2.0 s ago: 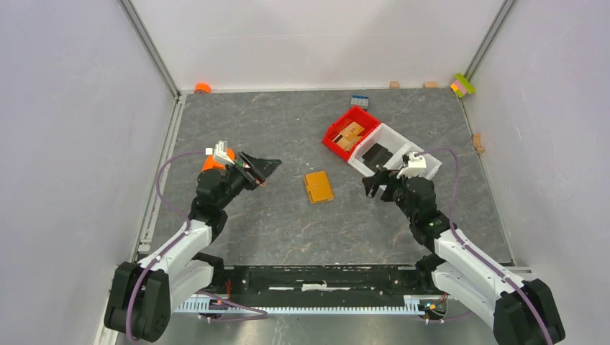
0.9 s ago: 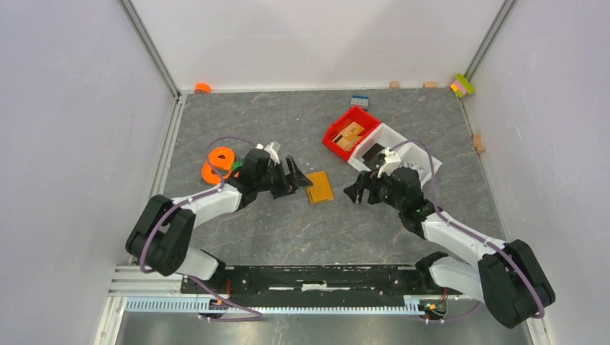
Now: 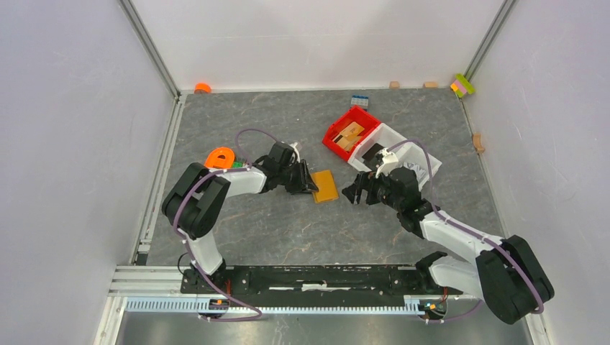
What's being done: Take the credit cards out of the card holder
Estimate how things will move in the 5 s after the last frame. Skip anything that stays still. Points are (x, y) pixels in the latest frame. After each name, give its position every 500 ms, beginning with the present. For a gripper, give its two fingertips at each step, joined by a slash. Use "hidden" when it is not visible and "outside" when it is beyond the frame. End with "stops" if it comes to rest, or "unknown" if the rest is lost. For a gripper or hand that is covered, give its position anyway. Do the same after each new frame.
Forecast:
orange card holder: (324, 187) (321, 182) (319, 178) (322, 178) (328, 180) (327, 185) (329, 184) (333, 178) hidden hidden (335, 198)
robot's left gripper: (312, 191)/(317, 190) (311, 188)/(311, 188) (310, 183)/(310, 183) (310, 182)/(310, 182) (318, 185)/(318, 185) (318, 190)/(318, 190) (319, 189)/(319, 189) (322, 184)/(324, 184) (311, 182)/(322, 182) (297, 184)/(310, 182) (276, 178)/(292, 173)
robot's right gripper: (343, 190)/(362, 186) (330, 201)/(347, 195) (335, 193)/(354, 185) (339, 189)/(361, 180) (329, 197)/(349, 183) (320, 209)/(340, 190) (326, 199)/(341, 186) (338, 190)/(338, 190) (338, 181)/(345, 177) (319, 202)/(336, 183) (330, 208)/(337, 198)

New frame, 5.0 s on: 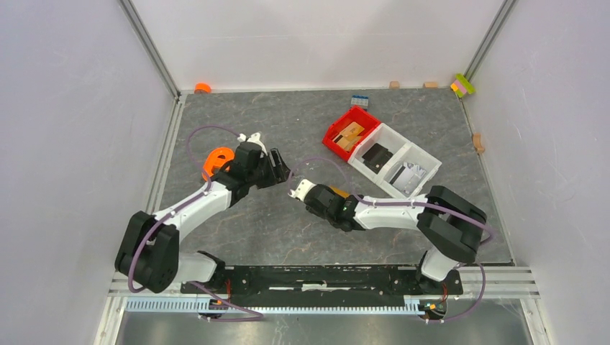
orange card holder: (335, 198) hidden (337, 191) (330, 194) (331, 194) (331, 192) (328, 190) stops
robot's left gripper: (277, 178)/(292, 174) (289, 179)/(302, 175) (305, 176)/(312, 177) (317, 179)/(318, 187) (324, 188)/(324, 191) (321, 186)/(321, 186) stops
robot's right gripper: (330, 207)/(336, 199) (327, 197)/(327, 197) (342, 187)/(342, 187) (339, 189)/(339, 189) (338, 190)/(339, 188) (332, 193)/(349, 179) (323, 201)/(341, 184) (329, 190)/(351, 177) (328, 191)/(349, 178) (355, 176)/(383, 173) (352, 181)/(377, 174)

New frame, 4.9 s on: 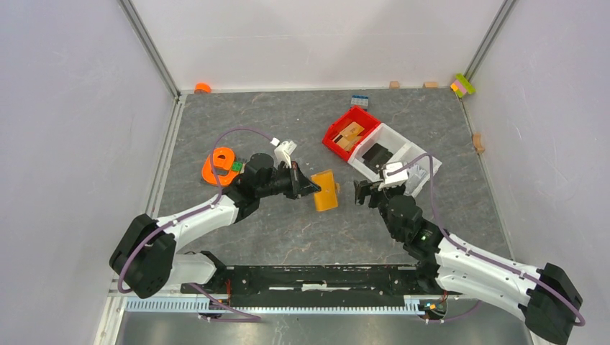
orange card holder: (325, 191) (325, 191) (325, 191) (325, 190) (319, 198) (318, 203) (322, 203) stops
robot's left gripper: (320, 188)/(320, 188) (319, 188)/(319, 188) (320, 188)/(320, 188) (320, 188)/(320, 188) (304, 187)/(320, 187) (295, 191)/(317, 191) (304, 193)/(324, 196) (300, 194)/(321, 197) (301, 195)/(323, 198) (307, 193)/(329, 196) (308, 197)/(316, 198)
robot's right gripper: (355, 180)/(381, 174) (333, 196)/(348, 184) (336, 191)/(349, 182) (342, 185)/(342, 185) (335, 193)/(335, 193) (334, 195)/(334, 195) (333, 193)/(333, 193) (338, 189)/(338, 189) stops

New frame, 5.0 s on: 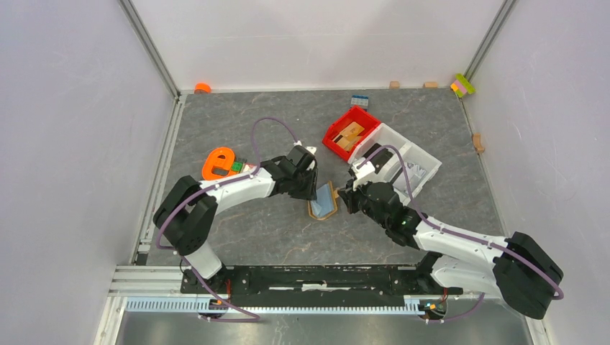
orange card holder: (323, 201) (322, 202) (317, 202) (316, 204) (318, 203) (321, 195) (321, 195) (318, 196) (311, 196) stops
robot's left gripper: (308, 197)/(315, 197) (305, 193)/(310, 194) (304, 195)/(307, 195) (309, 196)/(312, 196) (310, 197)/(318, 197) (295, 184)/(310, 184) (279, 170)/(297, 167) (290, 176)/(311, 174) (291, 184)/(313, 186) (289, 188)/(312, 192) (284, 189)/(308, 193)
robot's right gripper: (340, 190)/(340, 190) (338, 195)/(355, 188) (335, 202)/(344, 199) (328, 205)/(332, 203) (332, 202)/(332, 202) (338, 196)/(338, 196) (338, 196)/(338, 196) (326, 191)/(326, 191) stops

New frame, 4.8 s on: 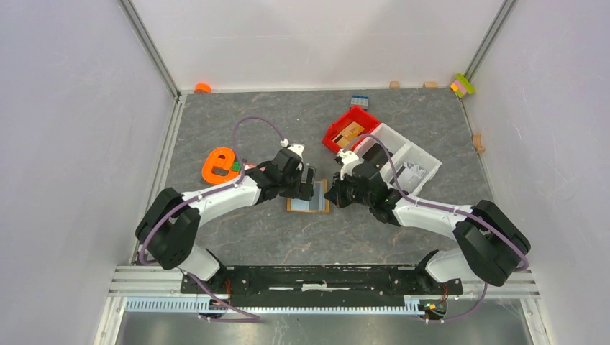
orange card holder: (308, 196) (313, 195) (315, 196) (317, 196) (318, 195) (319, 186) stops
robot's left gripper: (287, 189)/(310, 193) (287, 189)/(310, 193) (289, 193)/(310, 194) (307, 193)/(307, 193) (307, 191)/(307, 191) (307, 181)/(307, 181) (308, 179)/(308, 179) (309, 180)/(309, 180) stops
robot's right gripper: (327, 194)/(327, 194) (331, 194)/(331, 194) (334, 197)/(334, 197) (334, 198)/(338, 197) (336, 191)/(356, 185) (341, 193)/(358, 183) (336, 195)/(342, 190) stops

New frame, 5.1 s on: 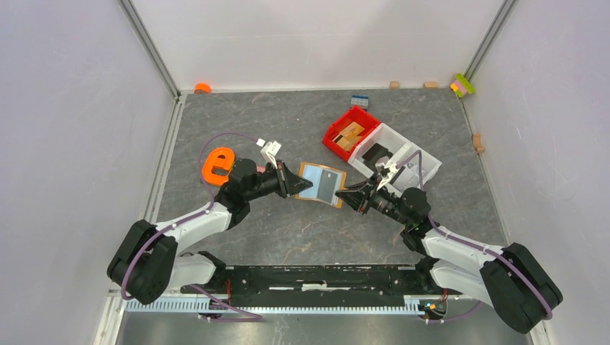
orange card holder: (321, 184) (322, 185) (325, 186) (326, 187) (327, 189) (328, 189) (328, 190) (330, 192) (332, 194) (335, 196) (337, 198)
robot's left gripper: (312, 183)/(312, 183) (314, 185)/(314, 185) (316, 186)/(316, 186) (317, 186)/(317, 186) (317, 188)/(317, 188) (317, 187)/(317, 187) (319, 189)/(319, 189) (322, 191)/(322, 191) (325, 192)/(325, 192) (328, 195)/(328, 195) (327, 195)/(332, 198)

